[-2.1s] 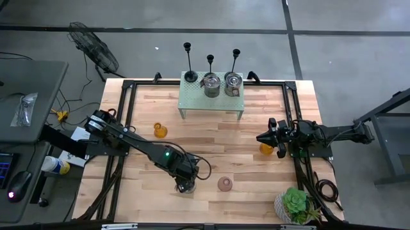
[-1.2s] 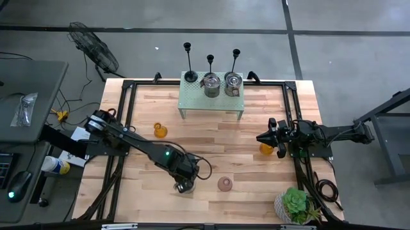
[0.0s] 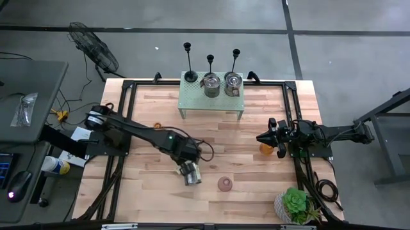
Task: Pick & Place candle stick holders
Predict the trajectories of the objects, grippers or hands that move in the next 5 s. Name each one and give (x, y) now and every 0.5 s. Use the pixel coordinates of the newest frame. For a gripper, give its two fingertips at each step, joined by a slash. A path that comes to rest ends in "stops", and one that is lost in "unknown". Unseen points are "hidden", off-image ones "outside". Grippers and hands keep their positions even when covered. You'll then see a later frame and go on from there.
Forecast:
robot's left gripper: (184, 159)/(184, 159) (184, 169)/(182, 173) (196, 167)/(185, 181) (185, 161)/(196, 170) (190, 164)/(203, 169) (184, 170)/(199, 172) (179, 175)/(196, 172) (181, 175)/(197, 172) (185, 175)/(201, 172) (189, 176)/(205, 173) (189, 176)/(203, 174)

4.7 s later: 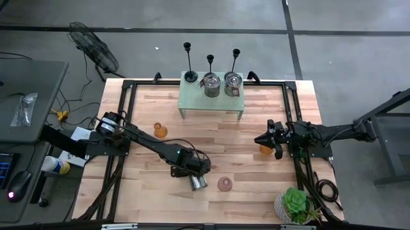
silver glass jar candle holder: (197, 179) (195, 181) (195, 178) (193, 170) (190, 147) (189, 123) (191, 97) (194, 84) stops
robot's left gripper: (189, 175)/(205, 173) (188, 176)/(203, 174) (190, 172)/(203, 176) (194, 161)/(206, 169) (187, 140)/(199, 148) (181, 113)/(194, 122) (184, 89)/(198, 98) (185, 79)/(198, 87) (187, 77)/(200, 86) stops

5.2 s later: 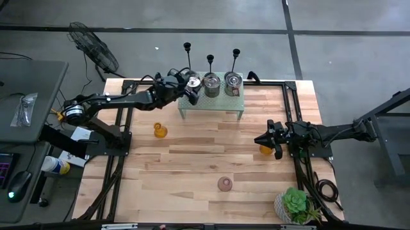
robot's left gripper: (190, 74)/(201, 84) (191, 74)/(201, 84) (190, 75)/(200, 85) (191, 76)/(201, 87) (191, 77)/(201, 88) (190, 76)/(200, 88) (191, 77)/(200, 89) stops

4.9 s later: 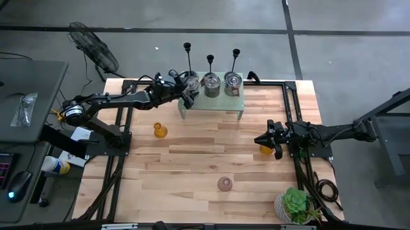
robot's left gripper: (190, 79)/(199, 92) (190, 84)/(198, 98) (185, 85)/(193, 98) (186, 83)/(194, 97) (190, 83)/(197, 97) (189, 77)/(197, 91) (188, 73)/(195, 88) (190, 95)/(191, 103) (193, 98)/(194, 101) (192, 93)/(193, 95) (190, 91)/(191, 93)

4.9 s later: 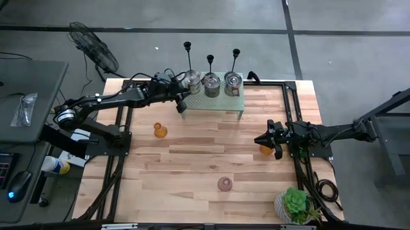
robot's left gripper: (190, 90)/(191, 92) (180, 96)/(181, 99) (160, 110)/(162, 113) (148, 116)/(153, 127) (151, 117)/(160, 124) (151, 122)/(161, 127) (154, 125)/(164, 130) (156, 122)/(165, 127) (155, 124)/(162, 128) stops

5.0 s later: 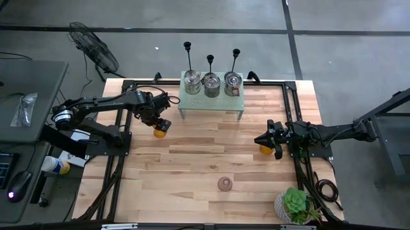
amber glass candlestick holder: (160, 130) (158, 132) (160, 122) (163, 112) (174, 103) (183, 106) (190, 102) stops
robot's left gripper: (156, 125)/(162, 128) (155, 127)/(160, 130) (156, 121)/(161, 124) (157, 108)/(163, 111) (169, 99)/(175, 102) (178, 102)/(184, 104) (184, 97)/(191, 99) (184, 95)/(191, 97) (186, 93)/(192, 95) stops

